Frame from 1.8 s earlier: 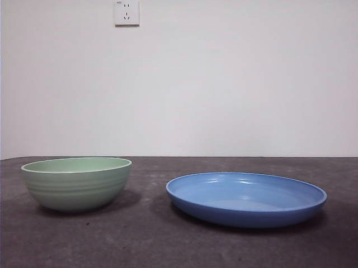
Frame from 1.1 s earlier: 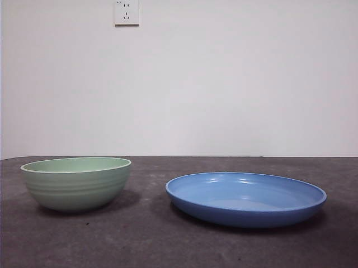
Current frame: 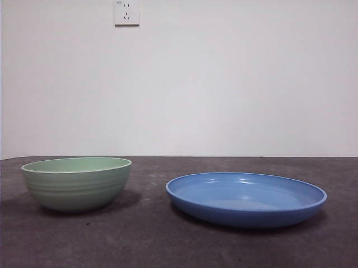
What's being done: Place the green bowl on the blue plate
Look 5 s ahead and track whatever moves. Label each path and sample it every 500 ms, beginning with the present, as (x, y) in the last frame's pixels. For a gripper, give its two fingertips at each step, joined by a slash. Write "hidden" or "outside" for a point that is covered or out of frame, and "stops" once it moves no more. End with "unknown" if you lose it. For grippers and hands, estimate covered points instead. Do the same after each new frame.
left gripper: outside outside outside outside outside outside (0, 90)/(48, 69) (10, 148)/(61, 130) (15, 185)/(66, 170) (24, 185)/(51, 178) (22, 175)/(34, 172)

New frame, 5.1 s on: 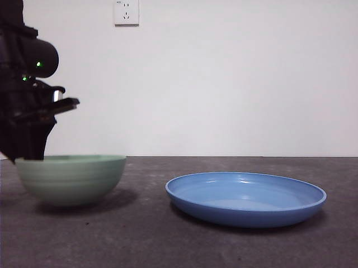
green bowl: (70, 180) (114, 145) (183, 147) (238, 163) (245, 180) (242, 181) stops
left gripper: (21, 173)/(31, 170) (69, 135)/(77, 132) (139, 138)/(145, 136) (191, 156)/(197, 154) (194, 172)/(205, 169) (183, 153)/(218, 143) (168, 93)/(223, 75) outside outside outside outside

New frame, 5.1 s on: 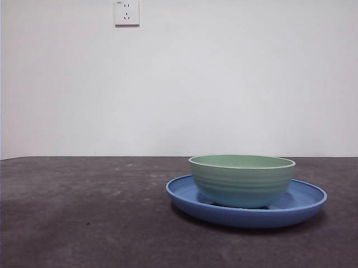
green bowl: (242, 181) (242, 181) (242, 181) (242, 181) (242, 181) (241, 181) (223, 171) (167, 143) (145, 137) (147, 167) (149, 179)
blue plate: (246, 200) (246, 200) (246, 200) (246, 200) (246, 200) (245, 200) (231, 190) (169, 161) (144, 154) (147, 185) (148, 198)
right gripper: outside outside (308, 89)/(356, 105) (300, 154)/(341, 167) (293, 189)/(316, 195) (297, 197)/(303, 199) (283, 179)/(288, 181) (227, 156)/(232, 158) (204, 153)/(209, 155) (208, 181)/(213, 183) (217, 142)/(238, 153)

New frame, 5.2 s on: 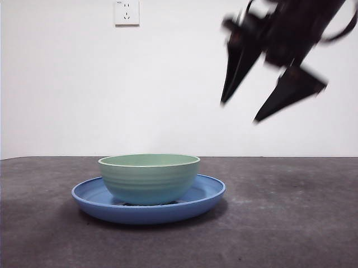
right gripper: (222, 105)/(255, 122) (291, 0)/(326, 24) outside outside outside outside outside outside outside outside outside

